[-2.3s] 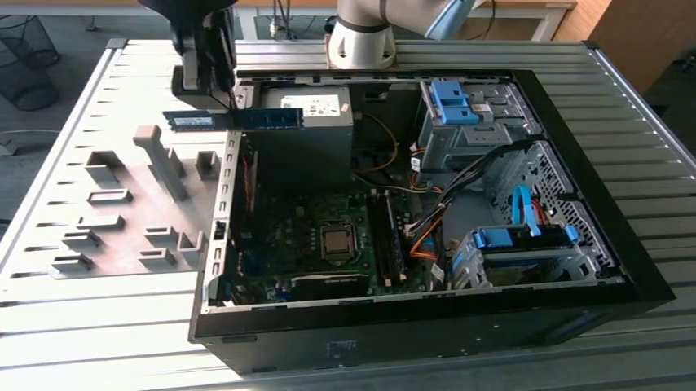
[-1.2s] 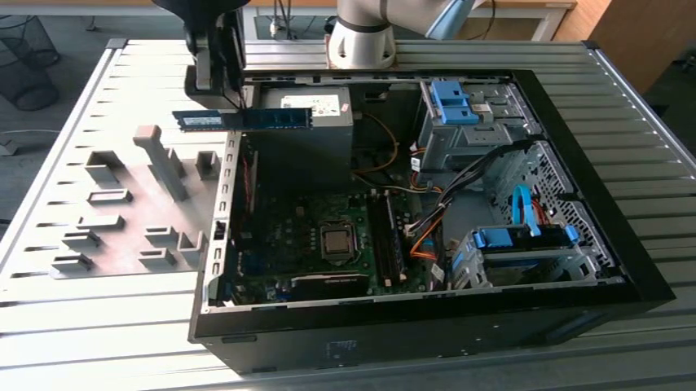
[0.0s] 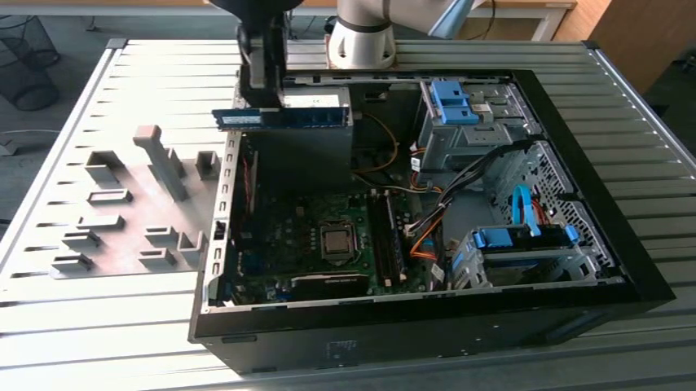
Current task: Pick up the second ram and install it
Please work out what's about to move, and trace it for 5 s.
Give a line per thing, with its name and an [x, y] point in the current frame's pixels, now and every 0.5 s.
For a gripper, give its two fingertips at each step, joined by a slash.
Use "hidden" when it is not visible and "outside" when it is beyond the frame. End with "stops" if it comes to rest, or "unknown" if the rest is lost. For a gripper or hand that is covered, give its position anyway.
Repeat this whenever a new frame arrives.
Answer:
blue RAM stick: [280, 118] [294, 117] [309, 117] [324, 117] [337, 117] [349, 117] [361, 116] stops
gripper: [275, 126]/[275, 129] [290, 126]/[290, 129] [304, 126]/[304, 129] [317, 125]/[317, 128] [331, 125]/[331, 128] [345, 125]/[345, 128] [354, 124]/[355, 127] stops

